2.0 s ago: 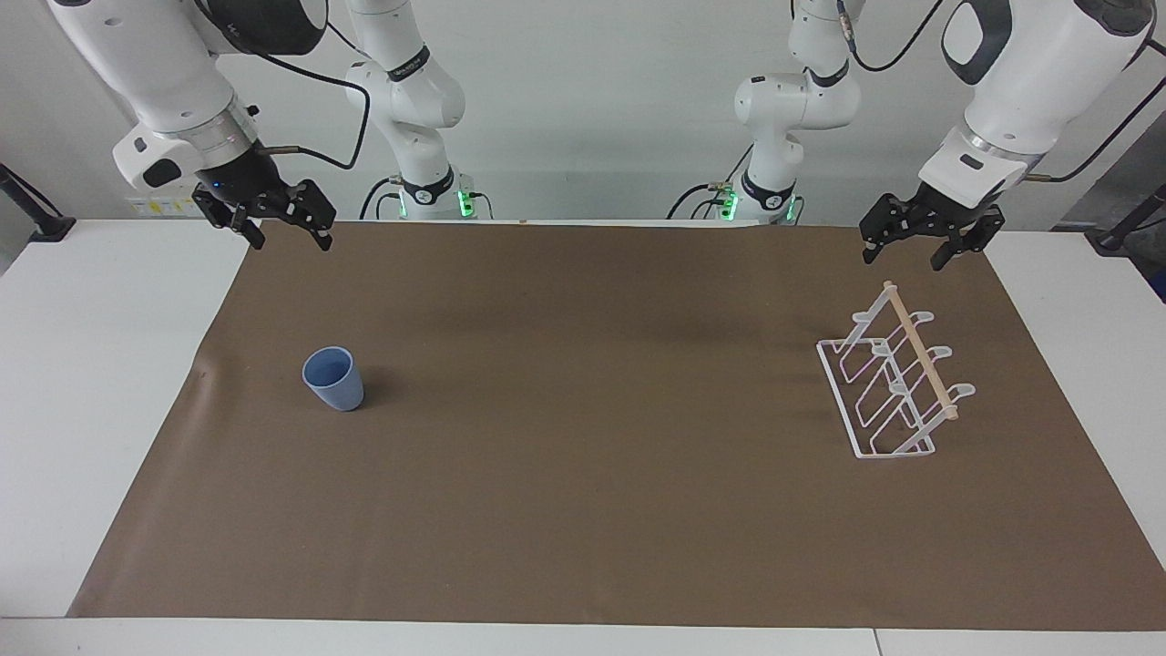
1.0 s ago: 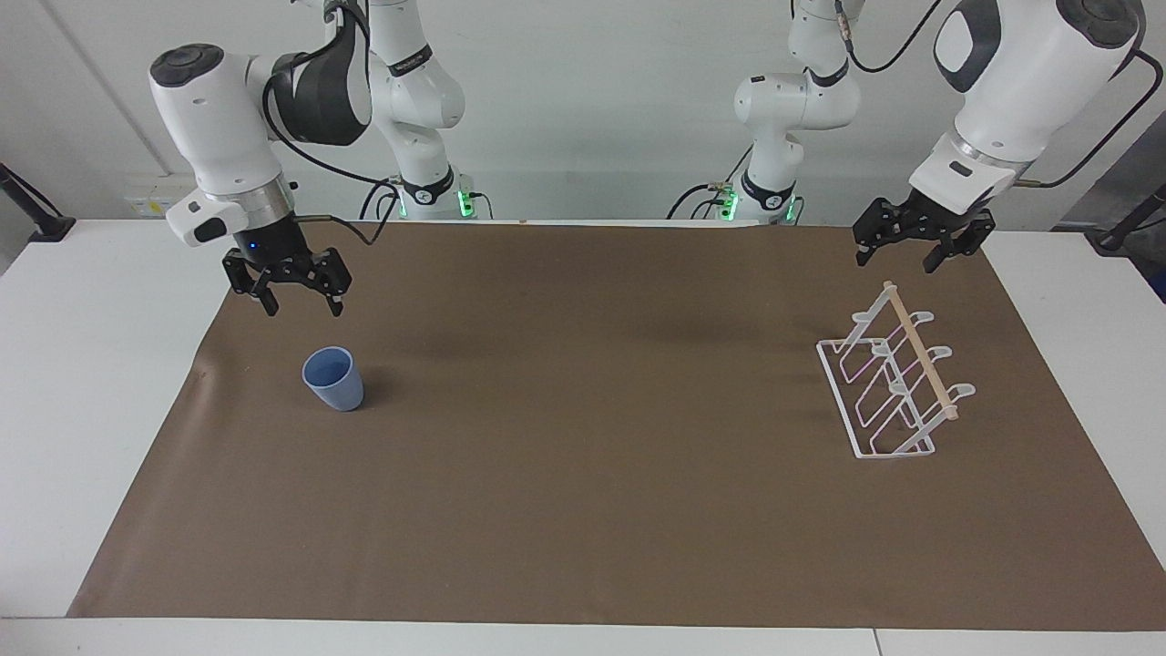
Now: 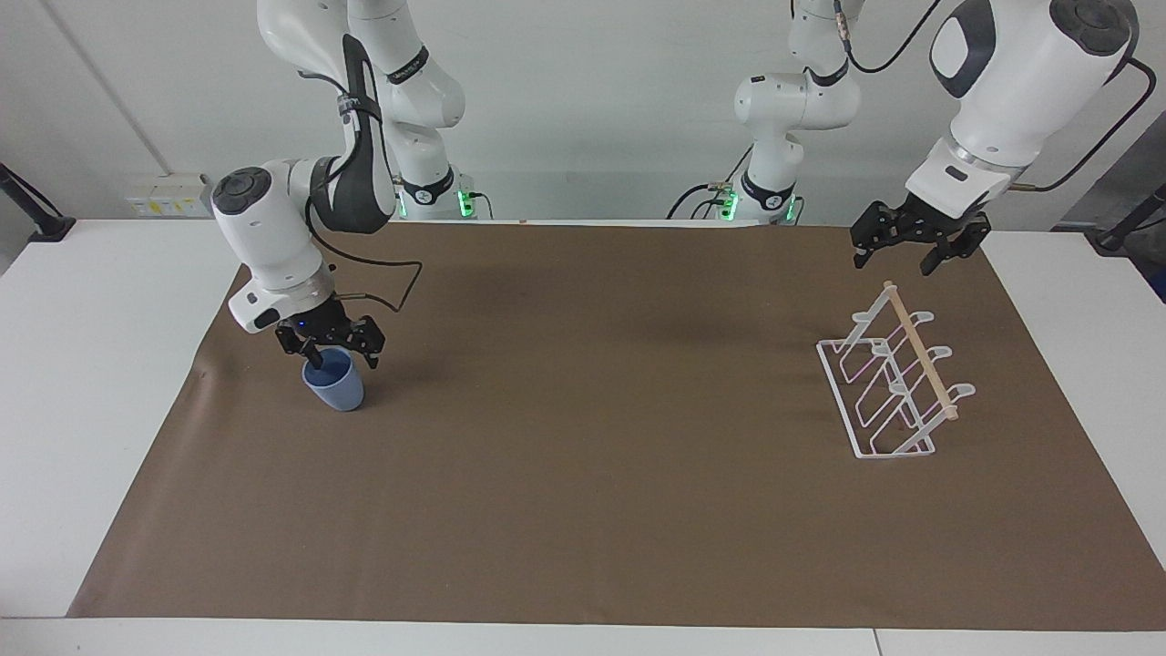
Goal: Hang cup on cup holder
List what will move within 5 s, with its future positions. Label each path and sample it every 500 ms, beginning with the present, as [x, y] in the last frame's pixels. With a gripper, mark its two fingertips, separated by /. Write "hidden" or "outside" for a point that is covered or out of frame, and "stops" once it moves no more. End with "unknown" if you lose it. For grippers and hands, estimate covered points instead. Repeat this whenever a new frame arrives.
blue plastic cup: [333, 379] [333, 379] [341, 375] [342, 369] [339, 357] [339, 352] [337, 348] [329, 318] [412, 262] [506, 208] [548, 140]
robot's left gripper: [862, 264]/[924, 269] [862, 264]/[923, 270] [860, 266]/[922, 271] [861, 270]/[921, 271] [841, 275]/[888, 266] [835, 281]/[860, 264] [848, 291]/[846, 263] [851, 296]/[835, 262] [833, 290]/[812, 252] [796, 272]/[772, 231] [751, 247]/[732, 208]
robot's right gripper: [323, 366]/[374, 366] [343, 368]/[373, 369] [359, 367]/[363, 367] [360, 360]/[363, 360] [357, 347]/[360, 347] [356, 340]/[359, 340] [353, 336]/[356, 336] [341, 304]/[345, 304] [423, 235]/[426, 233] [497, 178]/[497, 174] [506, 85]/[504, 80]

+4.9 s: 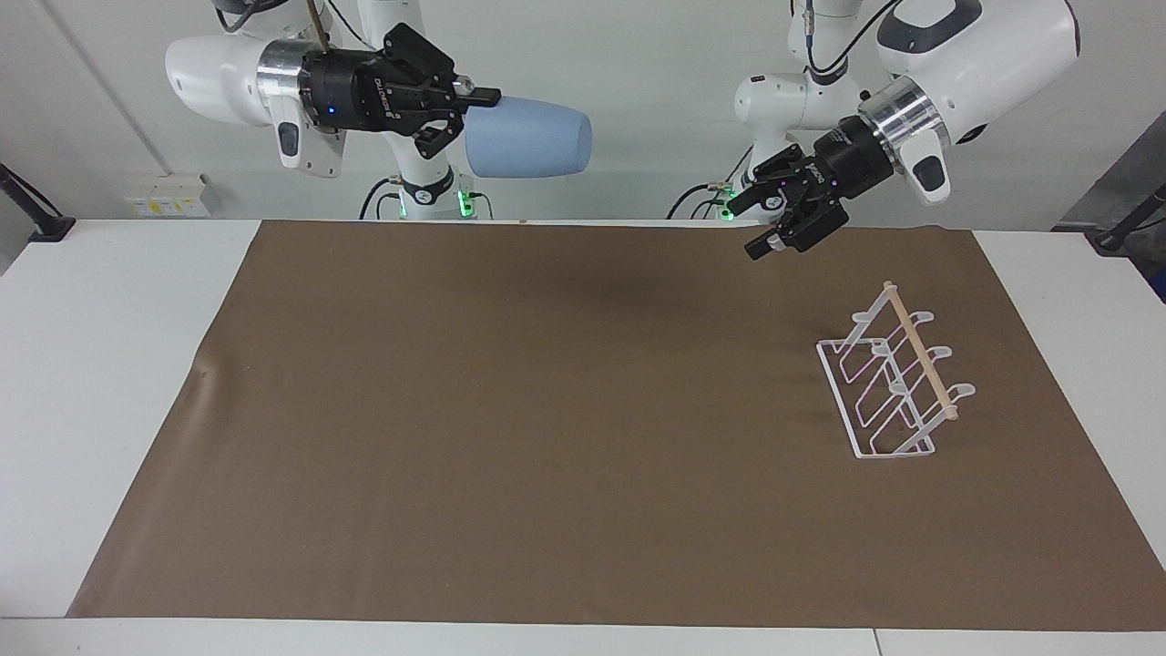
blue plastic cup: [527, 138] [612, 143] [676, 147] [714, 135] [722, 132] [723, 131] [723, 131] [722, 131] [735, 149] [771, 197] [813, 245]
robot's left gripper: [753, 252]/[734, 212] [756, 228]/[734, 193] [794, 225]/[767, 188] [814, 202]/[786, 176] [798, 159]/[773, 146] [762, 142]/[749, 136] [747, 136]/[741, 134] [745, 136]/[740, 135] [755, 143]/[750, 143] [788, 196]/[793, 191] [822, 238]/[838, 227]
robot's right gripper: [504, 106]/[503, 101] [576, 103]/[575, 98] [659, 114]/[660, 109] [700, 99]/[701, 95] [707, 95]/[709, 90] [709, 95]/[710, 91] [709, 96]/[710, 92] [706, 104]/[712, 84] [688, 127]/[707, 44] [648, 188]/[697, 118] [569, 254]/[627, 212]

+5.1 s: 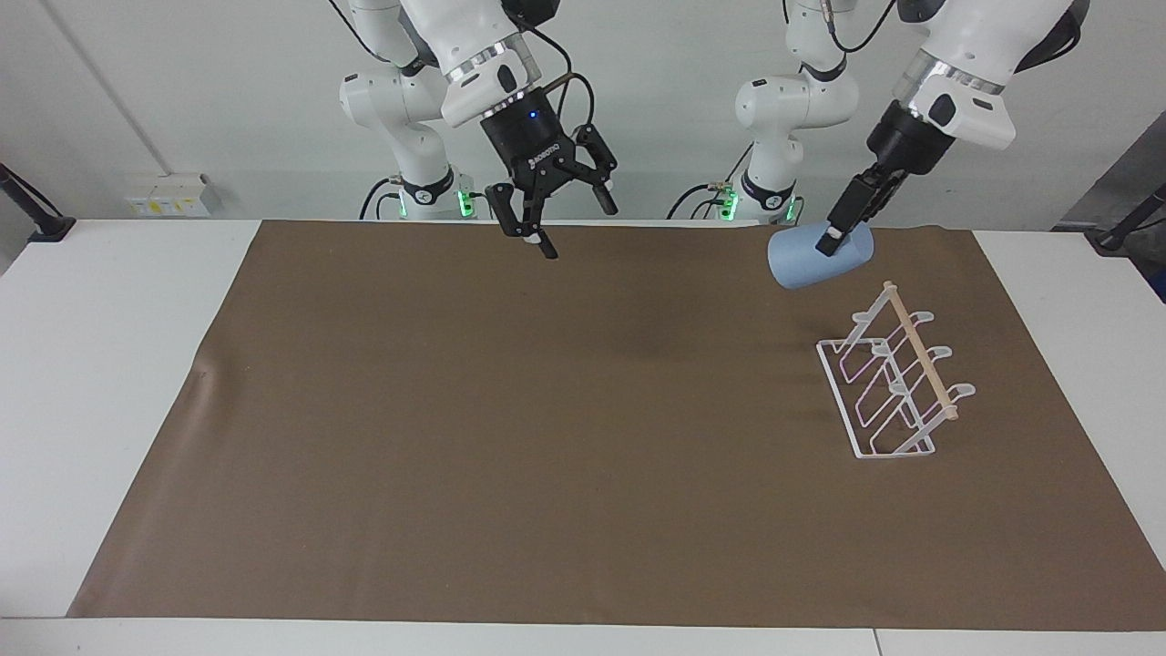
blue plastic cup: [820, 253] [873, 297] [911, 325] [932, 357] [925, 380] [912, 384] [887, 410] stops
robot's left gripper: [827, 250]/[846, 237] [876, 299]/[903, 282] [919, 327]/[948, 308] [932, 358]/[959, 339] [926, 380]/[953, 360] [912, 385]/[940, 365] [904, 386]/[939, 361] [920, 355]/[970, 332] [908, 300]/[970, 291] [908, 252]/[974, 247] [892, 259]/[955, 256]
robot's right gripper: [557, 256]/[612, 215] [368, 288]/[436, 263] [295, 284]/[364, 277] [305, 260]/[368, 260] [303, 257]/[365, 258] stops

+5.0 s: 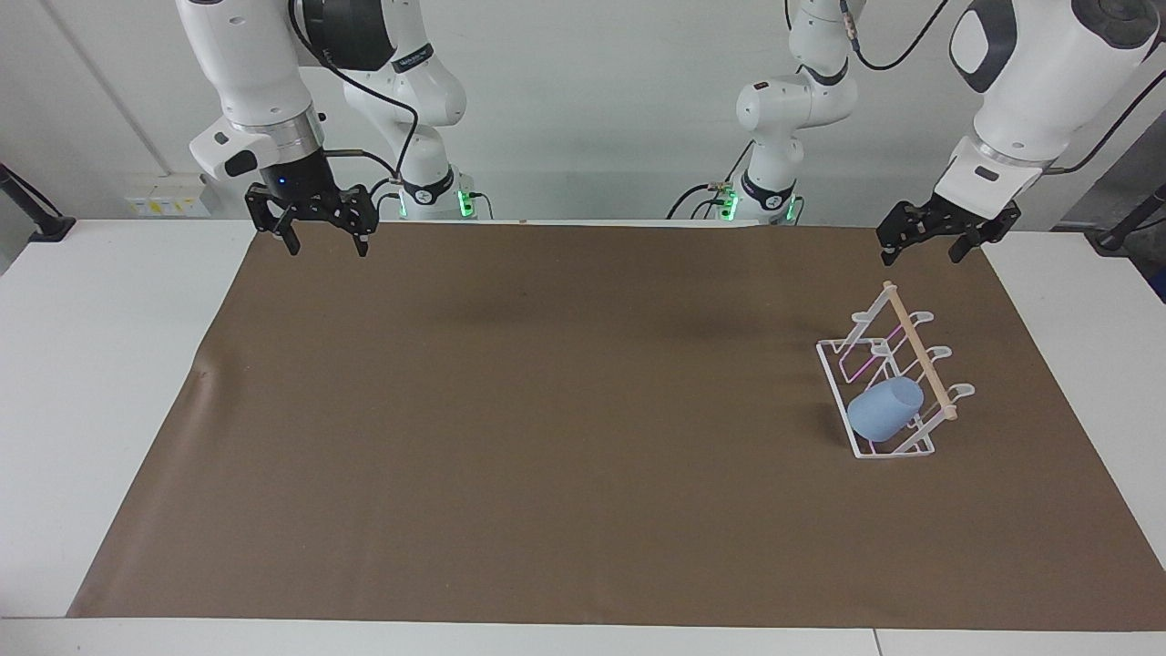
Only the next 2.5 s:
robot's left gripper: [891, 260]/[955, 256] [892, 251]/[956, 248] [890, 249]/[954, 246] [891, 229]/[957, 230] [897, 239]/[963, 241] [890, 237]/[954, 239]

